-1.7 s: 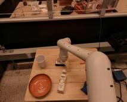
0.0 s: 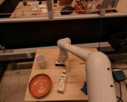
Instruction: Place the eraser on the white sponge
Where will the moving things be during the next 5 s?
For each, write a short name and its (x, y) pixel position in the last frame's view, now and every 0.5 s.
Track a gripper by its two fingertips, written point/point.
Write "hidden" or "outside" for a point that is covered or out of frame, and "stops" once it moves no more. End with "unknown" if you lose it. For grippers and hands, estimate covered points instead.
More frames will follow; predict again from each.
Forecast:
black and white eraser: (62, 64) (62, 64) (62, 64) (64, 65) stops
robot's right gripper: (67, 70)/(58, 64) (67, 70)/(58, 64) (65, 69)/(59, 66) (63, 67)/(62, 67) (66, 66)/(65, 66) (76, 65)/(75, 63) (78, 65)/(72, 58) (72, 63)/(65, 53) (70, 64)/(63, 54) (67, 67)/(61, 58) (65, 69)/(60, 62)

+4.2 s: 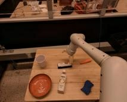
black and white eraser: (65, 65) (65, 65) (65, 65) (65, 64) (65, 64) (65, 64) (65, 64) (66, 65) (67, 65) (68, 66) (70, 67)
robot's right gripper: (69, 64)/(62, 55) (67, 68)/(60, 59) (64, 68)/(60, 63) (63, 66)/(62, 65) (63, 65)/(62, 65) (64, 65)/(64, 64) (65, 65)/(64, 65) (66, 66)/(65, 66) (66, 67)/(66, 66) (68, 68)/(67, 67) (69, 68)/(69, 68)

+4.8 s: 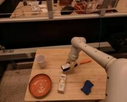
black and white eraser: (69, 66) (71, 68) (73, 71) (75, 73) (77, 75) (79, 77) (81, 79) (83, 81) (85, 82) stops
robot's right gripper: (69, 68)/(68, 67) (71, 69)/(70, 69) (73, 71)/(73, 71) (76, 74)/(75, 73) (79, 78)/(79, 77) (82, 81)/(81, 80) (83, 83)/(83, 82) (84, 84)/(83, 83) (84, 84)/(83, 82) (85, 85)/(83, 82) (86, 86)/(82, 81)

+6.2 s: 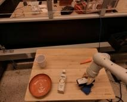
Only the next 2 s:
black and white eraser: (86, 81) (86, 82) (84, 80) (82, 75) (81, 74)
robot's right gripper: (87, 86)/(83, 80) (88, 87)/(82, 78) (88, 86)/(83, 79) (88, 86)/(82, 78) (86, 83)/(84, 80)

